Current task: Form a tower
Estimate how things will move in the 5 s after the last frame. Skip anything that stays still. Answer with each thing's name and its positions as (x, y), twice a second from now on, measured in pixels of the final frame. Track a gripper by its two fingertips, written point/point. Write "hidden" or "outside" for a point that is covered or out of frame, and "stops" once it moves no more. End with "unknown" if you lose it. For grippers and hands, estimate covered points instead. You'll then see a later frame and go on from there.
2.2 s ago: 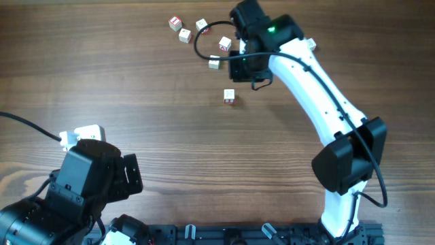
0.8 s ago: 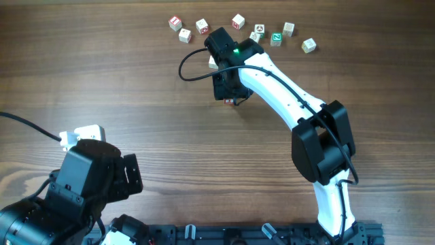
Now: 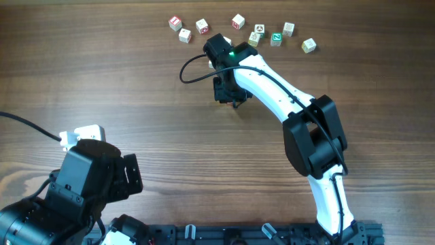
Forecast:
robot's right gripper: (227, 99)/(235, 98) (227, 92)/(235, 91) (227, 94)/(235, 93) (227, 97)/(235, 95) (217, 97)/(242, 92) (226, 98)/(234, 96) (228, 100)/(238, 99) (222, 101)/(244, 100) (225, 96)/(239, 94) (227, 96)/(236, 96) (222, 99)/(240, 99)

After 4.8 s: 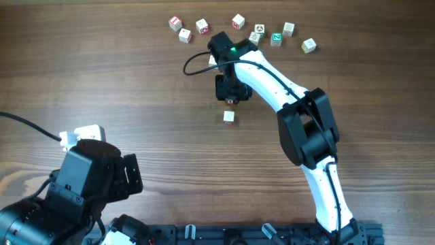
white letter block: (229, 118) (229, 118) (229, 118) (229, 118) hidden hidden hidden hidden (229, 93) stops
robot's right gripper: (225, 98)/(238, 98) (226, 100)/(236, 100) (225, 99)/(234, 99) (213, 91)/(244, 90) (211, 112)/(243, 115) (219, 122)/(241, 123) (227, 123)/(235, 123) (230, 93)/(238, 94) (227, 76)/(236, 76) (227, 92)/(236, 92) (226, 92)/(234, 92)

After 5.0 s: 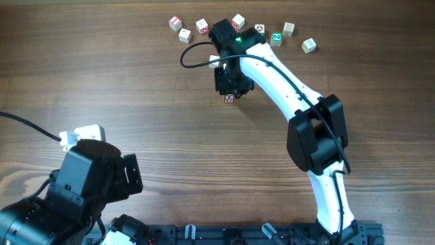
robot's right gripper: (226, 92)/(234, 92) (226, 92)/(234, 92) (226, 92)/(234, 92) (224, 92)/(236, 92) (221, 64)/(259, 65) (300, 97)/(346, 94) (364, 190)/(398, 169) (375, 217)/(407, 194) (376, 218)/(407, 195) (306, 149)/(344, 159) (235, 73)/(268, 80)

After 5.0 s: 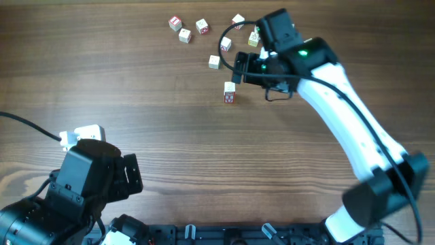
robot's right gripper: (235, 73)/(268, 80) (225, 38)/(260, 45) (219, 57)/(252, 60) (216, 85)/(246, 84) (222, 91)/(242, 91) (225, 90)/(238, 91) (220, 90)/(236, 91) (224, 94)/(232, 94) (221, 95)/(235, 94) (218, 96)/(239, 94) (215, 95)/(242, 88)

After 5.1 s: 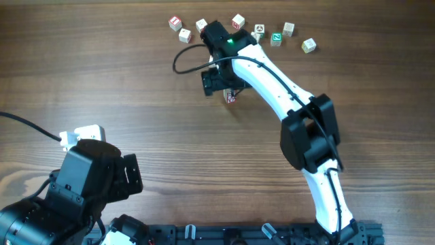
robot's right gripper: (212, 91)/(242, 84) (218, 84)/(248, 77) (219, 97)/(243, 91) (226, 95)/(236, 93) (220, 97)/(230, 96) (221, 94)/(234, 94) (217, 95)/(239, 94) (214, 83)/(246, 89) (214, 79)/(245, 84) (219, 86)/(239, 86) (225, 91)/(234, 90)

